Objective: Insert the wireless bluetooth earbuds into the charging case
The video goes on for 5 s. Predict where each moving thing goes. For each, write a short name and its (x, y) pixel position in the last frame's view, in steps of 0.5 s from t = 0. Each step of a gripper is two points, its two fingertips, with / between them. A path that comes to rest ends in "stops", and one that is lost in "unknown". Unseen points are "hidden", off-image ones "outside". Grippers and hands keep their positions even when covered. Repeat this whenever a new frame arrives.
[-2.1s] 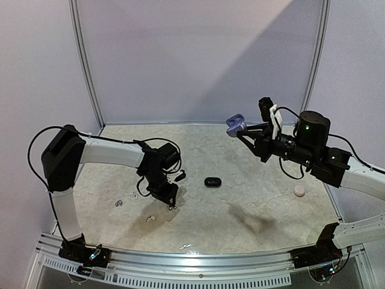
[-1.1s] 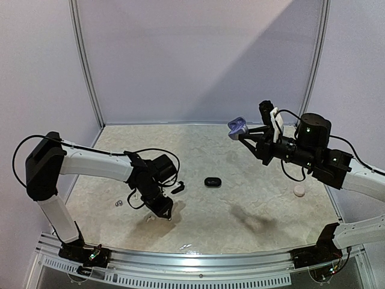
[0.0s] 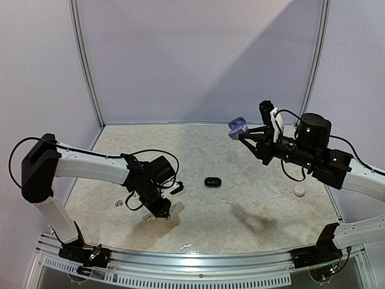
purple charging case: (238, 129) (239, 128) (239, 124) (232, 86) (223, 48) (223, 46) (223, 44) (223, 45) (222, 46) stops
silver earbud: (167, 217) (176, 194) (185, 159) (195, 91) (204, 23) (210, 27) (217, 34) (217, 38) (214, 41) stops
robot's left gripper: (164, 213)/(167, 217) (164, 214)/(166, 215) (180, 164)/(182, 166) (167, 37)/(169, 38) (197, 23)/(200, 24) (210, 30)/(212, 31) (211, 35)/(214, 36) (212, 39)/(215, 40) (208, 42)/(211, 43) (207, 35)/(210, 36) (210, 41)/(213, 43)
robot's right gripper: (240, 136)/(244, 132) (240, 137)/(245, 133) (241, 134)/(245, 129) (238, 83)/(242, 79) (224, 57)/(230, 54) (221, 56)/(227, 53) (222, 55)/(228, 52) (221, 56)/(227, 53) (220, 56)/(226, 54) stops

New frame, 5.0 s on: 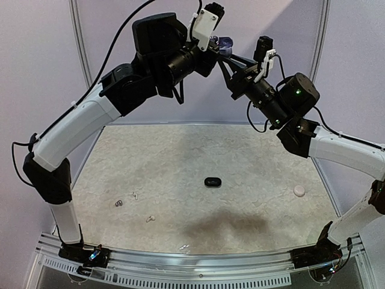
purple charging case: (221, 48) (220, 47) (220, 48) (226, 71) (255, 150) (273, 200) (273, 200) (272, 199) stops
silver earbud: (215, 40) (213, 43) (214, 43) (211, 49) (191, 90) (174, 124) (165, 138) (159, 138) stops
robot's left gripper: (210, 41)/(213, 43) (207, 44)/(210, 46) (206, 44)/(209, 45) (212, 45)/(215, 47) (191, 93)/(193, 95) (168, 123)/(170, 125) (159, 137)/(161, 138) (154, 136)/(156, 137) stops
robot's right gripper: (219, 58)/(224, 56) (219, 58)/(224, 56) (222, 52)/(227, 50) (223, 52)/(223, 52) (225, 101)/(225, 101) (252, 114)/(267, 115) (268, 179)/(286, 184) (265, 194)/(281, 201) (261, 180)/(278, 186) (266, 184)/(282, 189) (266, 193)/(274, 196)

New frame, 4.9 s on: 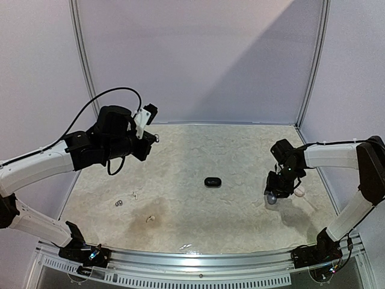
purple charging case: (272, 197) (270, 195) (253, 192) stops
silver earbud: (157, 138) (156, 138) (156, 137) (161, 136) (173, 126) (174, 126) (175, 126) (179, 131) (202, 145) (241, 162) (279, 172)
robot's left gripper: (152, 137)/(154, 138) (151, 137)/(153, 138) (151, 136)/(153, 137) (157, 133)/(158, 134) (172, 122)/(173, 125) (173, 122)/(175, 124) (174, 122)/(175, 124) (174, 122)/(175, 124) (163, 125)/(174, 142) (177, 149)/(187, 160) (235, 158)/(254, 167)
robot's right gripper: (265, 193)/(275, 196) (266, 191)/(272, 193) (248, 186)/(257, 187) (222, 150)/(235, 151) (173, 116)/(180, 118) (173, 121)/(178, 122) (176, 125)/(181, 126) (176, 125)/(177, 125) (207, 162)/(207, 162) (241, 168)/(241, 168) (281, 169)/(282, 170)

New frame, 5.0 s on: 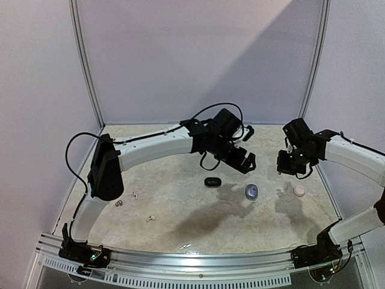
purple charging case: (251, 191) hidden hidden hidden (210, 215) (195, 220) (190, 221) (190, 221) (190, 220) (192, 219) (192, 218)
silver earbud: (279, 172) (285, 173) (286, 174) (274, 180) (251, 198) hidden hidden hidden hidden hidden hidden
robot's left gripper: (235, 158)/(254, 167) (238, 179)/(257, 189) (240, 183)/(256, 192) (237, 191)/(244, 199) (208, 212)/(209, 224) (193, 213)/(192, 226) (189, 212)/(188, 226) (189, 211)/(188, 225) (189, 210)/(188, 224) (190, 209)/(190, 223) (191, 208)/(191, 221)
robot's right gripper: (281, 169)/(282, 170) (290, 169)/(290, 169) (290, 172)/(290, 173) (277, 175)/(277, 176) (249, 195)/(250, 196) (228, 167)/(228, 167) (230, 177)/(230, 177) (227, 179)/(227, 179) (223, 179)/(225, 179) (221, 181)/(224, 180) (220, 180)/(227, 179)

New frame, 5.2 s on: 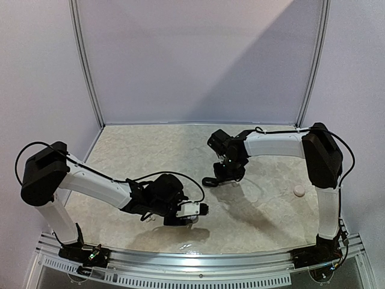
purple charging case: (192, 217) (191, 196) (195, 173) (197, 164) (199, 155) (198, 138) (196, 119) (196, 117) (196, 120) (195, 126) (194, 136)
robot's left gripper: (191, 208)/(191, 221) (191, 189)/(191, 203) (195, 167)/(196, 183) (195, 161)/(197, 178) (190, 149)/(196, 180) (181, 128)/(179, 146) (191, 123)/(185, 134) (196, 122)/(194, 127) (197, 124)/(195, 130) (194, 127)/(192, 135) (192, 139)/(191, 146)
robot's right gripper: (219, 181)/(229, 179) (214, 166)/(232, 162) (192, 174)/(201, 168) (192, 174)/(198, 171) (194, 175)/(197, 172) (202, 134)/(204, 130) (195, 125)/(197, 120) (196, 123)/(198, 117) (195, 129)/(202, 115) (189, 127)/(200, 115) (189, 124)/(200, 114)

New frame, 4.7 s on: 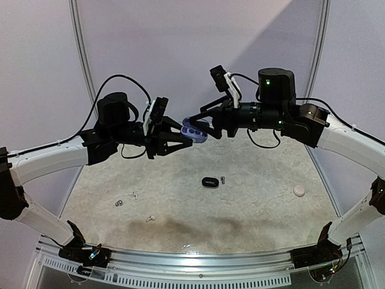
purple charging case: (196, 130) (193, 141) (184, 141) (178, 139) (173, 138) (172, 138) (172, 138) (172, 142) (175, 155) (179, 166) (180, 169)
silver earbud: (223, 180) (223, 180) (223, 180) (223, 180) (223, 180) (223, 180) (222, 180) (222, 167) (204, 140) (179, 149) (173, 164)
robot's left gripper: (193, 135)/(192, 143) (190, 146)/(189, 152) (181, 146)/(181, 152) (172, 144)/(173, 150) (170, 143)/(171, 149) (170, 143)/(171, 149) (170, 143)/(170, 148) (169, 144)/(170, 149) (172, 156)/(171, 164) (177, 170)/(174, 179) (178, 171)/(175, 179)
robot's right gripper: (191, 120)/(202, 110) (191, 112)/(201, 104) (218, 122)/(231, 123) (223, 165)/(232, 164) (221, 174)/(227, 174) (220, 175)/(225, 175) (221, 179)/(224, 179) (224, 177)/(224, 177) (214, 125)/(214, 124) (177, 159)/(177, 158) (177, 167)/(177, 167)

